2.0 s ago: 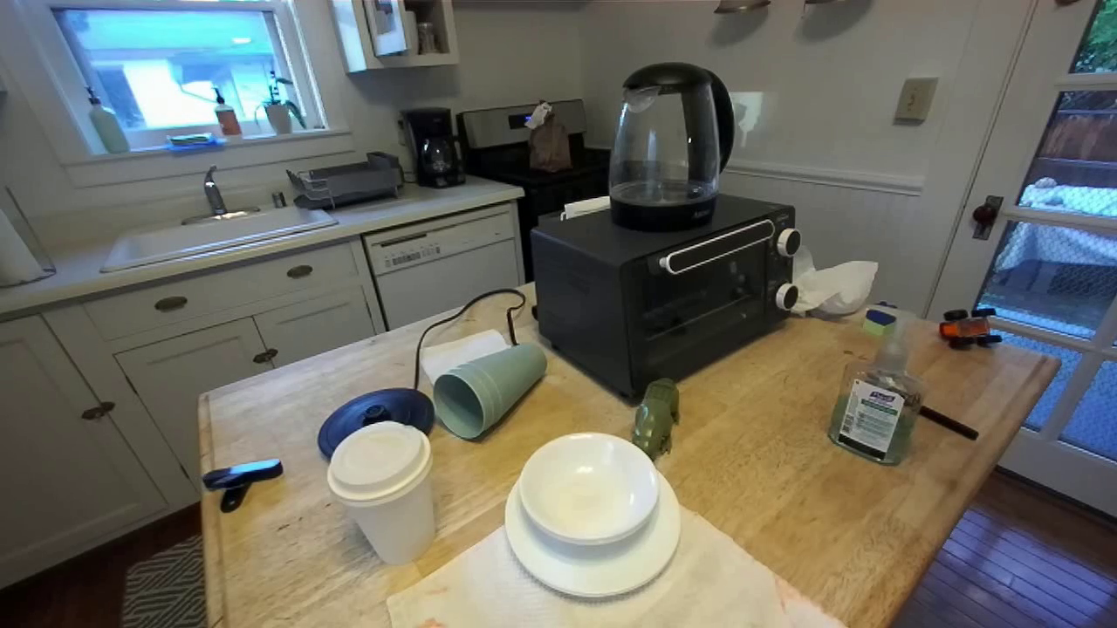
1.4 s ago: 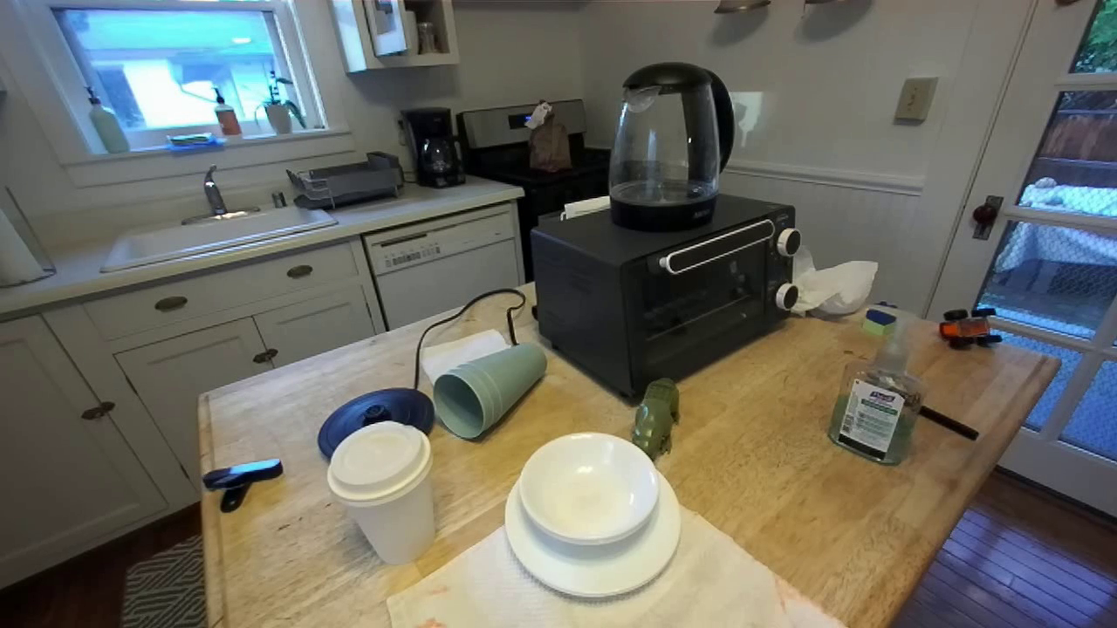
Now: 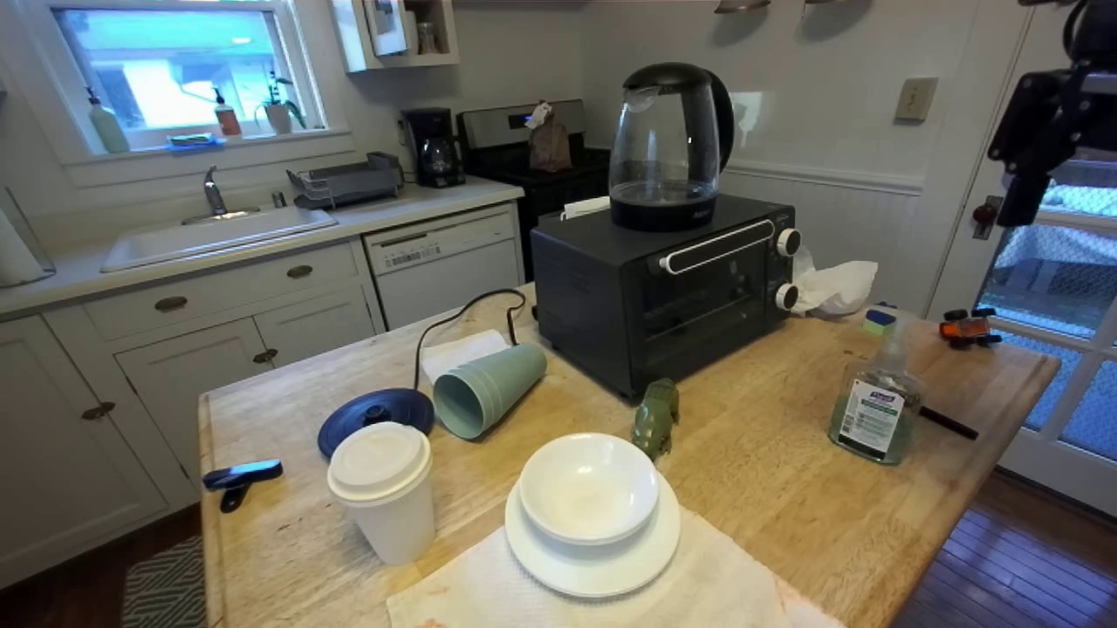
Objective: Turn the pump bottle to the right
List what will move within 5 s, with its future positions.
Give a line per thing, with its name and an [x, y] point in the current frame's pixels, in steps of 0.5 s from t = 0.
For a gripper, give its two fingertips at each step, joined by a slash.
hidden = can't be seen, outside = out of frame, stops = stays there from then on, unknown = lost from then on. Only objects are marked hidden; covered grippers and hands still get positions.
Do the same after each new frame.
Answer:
gripper: [1018, 224]/outside [968, 243]/[1104, 287] [960, 244]/[1099, 286] [944, 257]/[1079, 295] [896, 264]/[1012, 301] [873, 291]/[985, 324] [865, 312]/[973, 342] [864, 317]/[971, 342] [848, 311]/[948, 335] [842, 315]/[935, 337] [844, 323]/[927, 341]

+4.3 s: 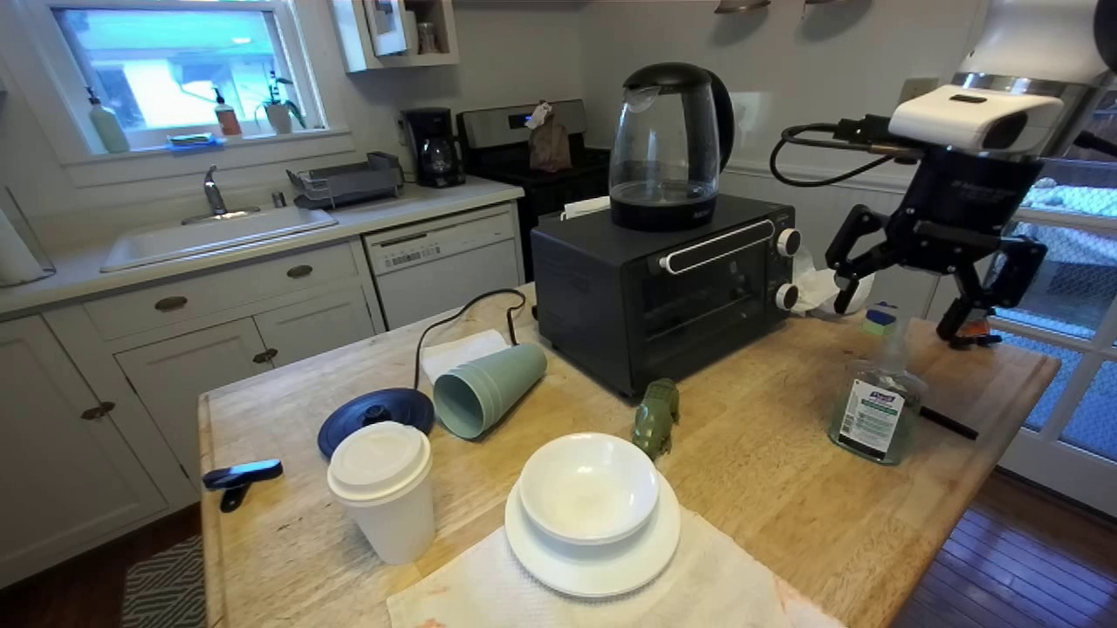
clear hand sanitizer pump bottle: [876, 403] [876, 403] [876, 403] [876, 403] [870, 404] [845, 400] [846, 398] [862, 399] [881, 401] stops
gripper: [842, 312]/[938, 335] [844, 321]/[929, 340] [836, 314]/[926, 333] [835, 318]/[919, 334] [852, 334]/[892, 341] [863, 339]/[879, 341] [867, 337]/[883, 340] [890, 334]/[909, 338] [897, 339]/[918, 344] [869, 319]/[943, 337] [847, 278]/[947, 298]

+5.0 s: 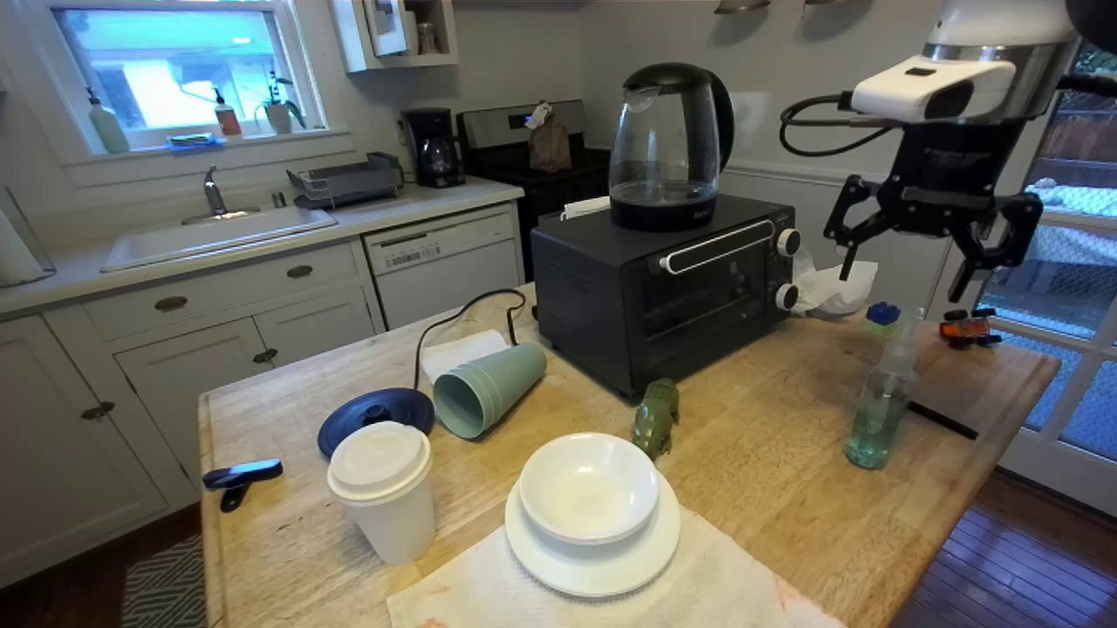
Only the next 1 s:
gripper: [847, 278]/[947, 298] [855, 227]/[958, 247] [851, 193]/[950, 221]

